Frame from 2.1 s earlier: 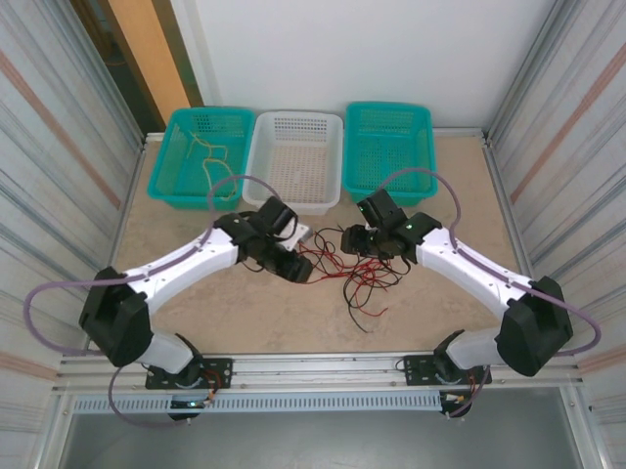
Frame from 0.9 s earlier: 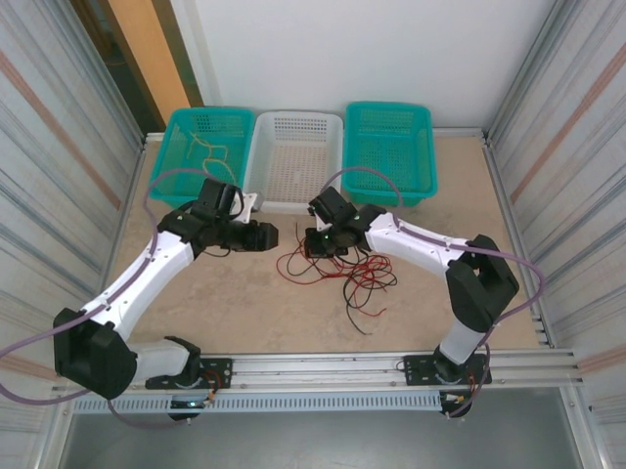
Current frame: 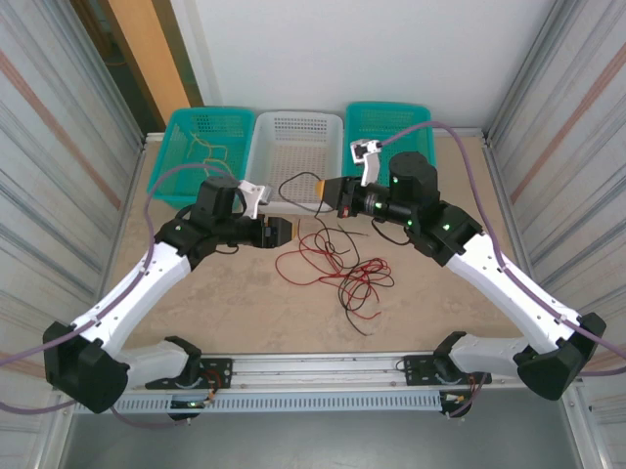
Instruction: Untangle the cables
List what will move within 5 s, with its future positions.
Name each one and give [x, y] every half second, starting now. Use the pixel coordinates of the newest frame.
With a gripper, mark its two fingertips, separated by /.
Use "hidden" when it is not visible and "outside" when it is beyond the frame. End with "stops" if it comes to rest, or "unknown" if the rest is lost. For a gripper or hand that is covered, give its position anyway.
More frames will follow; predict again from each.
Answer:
short black cable: [310, 205] [308, 191] [302, 185] [344, 160] [387, 135] [419, 132] [396, 149] [376, 155] stops
robot's left gripper: [283, 230]/[296, 232] [286, 218]/[297, 226] [296, 202]/[307, 213] [301, 201]/[310, 209] [285, 218]/[299, 224] [259, 220]/[276, 222] [261, 227]/[278, 228] [267, 233]/[283, 233] [276, 236]/[291, 234] [280, 240]/[295, 239] [282, 238]/[296, 238]
robot's right gripper: [318, 185]/[318, 185] [327, 165]/[327, 165] [318, 163]/[318, 163] [315, 163]/[315, 163] [392, 107]/[392, 107] [439, 102]/[439, 102] [426, 81]/[431, 89] [382, 157]/[395, 164] [366, 262]/[381, 264] [361, 258]/[361, 258] [347, 231]/[361, 233]

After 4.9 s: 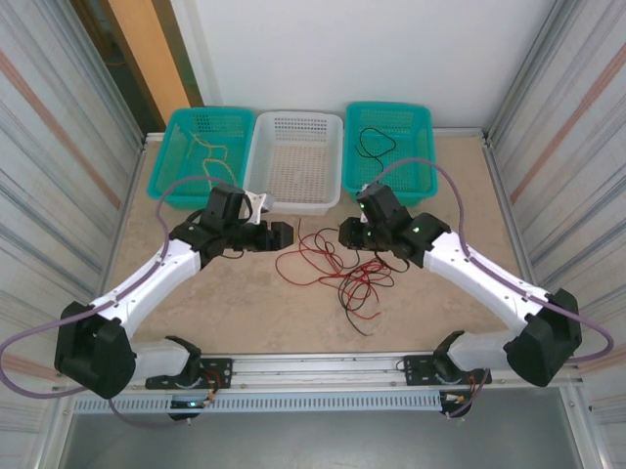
short black cable: [339, 244] [339, 244] [339, 244] [340, 244] [340, 244] [340, 244] [340, 244] [339, 240] [334, 226] [329, 212] [326, 199]
robot's left gripper: [282, 239]/[296, 238] [282, 238]/[296, 237] [281, 238]/[296, 238] [282, 237]/[296, 236] [280, 238]/[295, 238] [279, 238]/[294, 238] [279, 237]/[294, 237] [280, 237]/[294, 237] [301, 216]/[314, 217] [303, 218]/[315, 219] [304, 229]/[309, 230]
robot's right gripper: [344, 234]/[351, 234] [365, 250]/[380, 254] [363, 260]/[373, 262] [344, 250]/[355, 251] [323, 242]/[332, 242] [326, 243]/[331, 242] [327, 247]/[334, 246] [324, 238]/[324, 238] [317, 217]/[318, 217] [322, 206]/[322, 206] [350, 189]/[350, 189]

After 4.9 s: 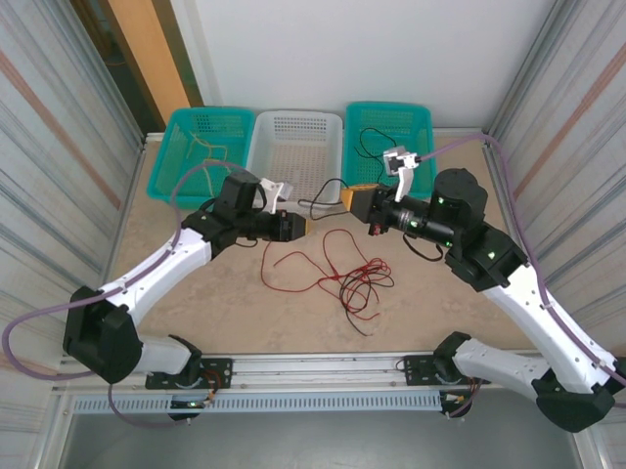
short black cable: [325, 200] [333, 196] [324, 209] [316, 222] [306, 219] [288, 204] [293, 200] [294, 201] [318, 186] [380, 140] [387, 144]
robot's left gripper: [303, 229]/[310, 229] [297, 223]/[306, 225] [299, 190]/[307, 198] [314, 204]/[318, 210] [311, 199]/[311, 199] [289, 187]/[289, 187] [290, 182]/[291, 182] [290, 187]/[291, 187] [284, 193]/[290, 191] [259, 208]/[275, 206] [260, 227]/[276, 226]
robot's right gripper: [345, 192]/[345, 192] [355, 186]/[355, 186] [334, 199]/[334, 199] [325, 207]/[325, 207] [320, 206]/[335, 201] [305, 213]/[318, 211] [294, 195]/[303, 194] [297, 183]/[298, 183] [318, 176]/[318, 176] [400, 108]/[400, 108] [392, 132]/[404, 142]

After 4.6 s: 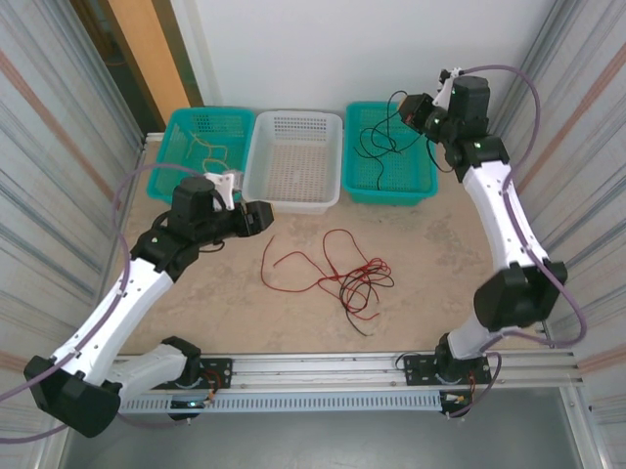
short black cable: [394, 129] [385, 148] [376, 167] stops
short red cable: [329, 253] [329, 253] [329, 253] [330, 253] [331, 252] [331, 236] [320, 211] [289, 163] [275, 125] [291, 155] [297, 182]
robot's left gripper: [258, 212]/[274, 211] [264, 232]/[280, 231] [301, 262]/[316, 260] [315, 268]/[326, 265] [326, 264]/[327, 264] [326, 235]/[326, 235] [320, 203]/[321, 203] [291, 168]/[292, 168] [267, 92]/[267, 92] [270, 121]/[285, 115] [268, 205]/[286, 206]
robot's right gripper: [403, 104]/[403, 104] [386, 148]/[399, 157] [375, 247]/[391, 252] [376, 242]/[392, 247] [375, 239]/[391, 244] [365, 237]/[383, 241] [331, 225]/[348, 228] [304, 240]/[321, 240] [349, 231]/[368, 234] [363, 233]/[383, 237] [361, 236]/[380, 240]

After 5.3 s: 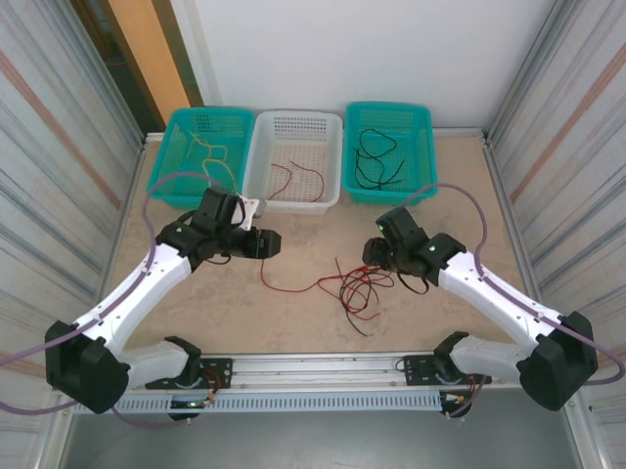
looped red cable: [365, 280] [365, 280] [366, 280] [353, 267] [329, 247] [321, 245] [322, 246] [321, 243] [321, 231] [319, 222] [315, 214]
long red cable: [309, 277] [309, 277] [309, 277] [305, 275] [295, 282] [296, 289] stops
long black cable: [363, 293] [363, 293] [363, 293] [351, 289] [329, 264] [323, 270] [323, 279] [324, 282] [324, 278] [323, 272] [321, 267]
robot's left gripper: [264, 243]/[281, 245] [270, 248]/[284, 249] [269, 250]/[283, 251] [269, 250]/[283, 251] [291, 228]/[305, 231] [303, 226]/[314, 230] [314, 233]/[317, 234] [308, 239]/[309, 240] [310, 228]/[311, 229] [305, 217]/[306, 217] [305, 214]/[305, 214]
robot's right gripper: [370, 253]/[390, 257] [387, 266]/[402, 271] [382, 263]/[389, 265] [376, 258]/[376, 258] [348, 228]/[348, 228] [337, 228]/[337, 228] [341, 225]/[341, 225] [379, 208]/[379, 208] [339, 227]/[358, 224] [325, 234]/[343, 232] [328, 221]/[347, 218]

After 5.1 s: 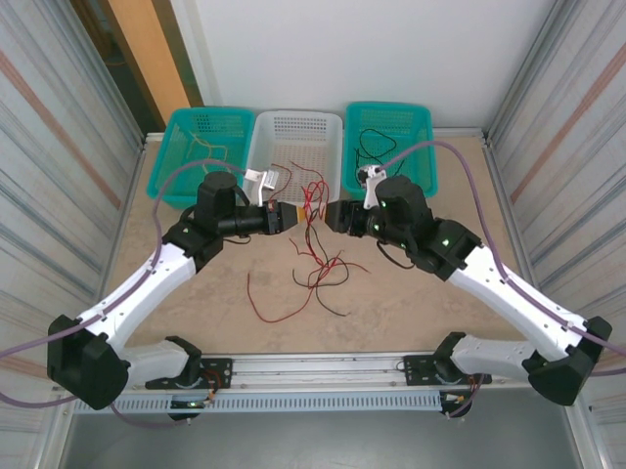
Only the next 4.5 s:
looped red cable: [314, 213] [320, 206] [326, 199] [334, 192] [350, 183] [366, 175] [373, 173] [358, 182] [350, 187] [344, 191]
long black cable: [321, 266] [324, 260] [327, 253] [332, 253] [343, 276] [349, 287] stops
robot's left gripper: [305, 215]/[305, 215] [304, 219]/[307, 219] [310, 230]/[318, 232] [314, 235]/[320, 235] [311, 246]/[316, 245] [294, 250]/[304, 249] [283, 262]/[298, 262] [278, 202]/[299, 211] [299, 202]/[311, 215] [313, 205]/[315, 206]
robot's right gripper: [327, 208]/[345, 207] [324, 202]/[324, 202] [332, 188]/[332, 188] [350, 177]/[350, 177] [369, 167]/[369, 167] [389, 165]/[389, 165] [417, 158]/[417, 158] [379, 167]/[379, 167] [367, 173]/[367, 173] [361, 175]/[361, 175]

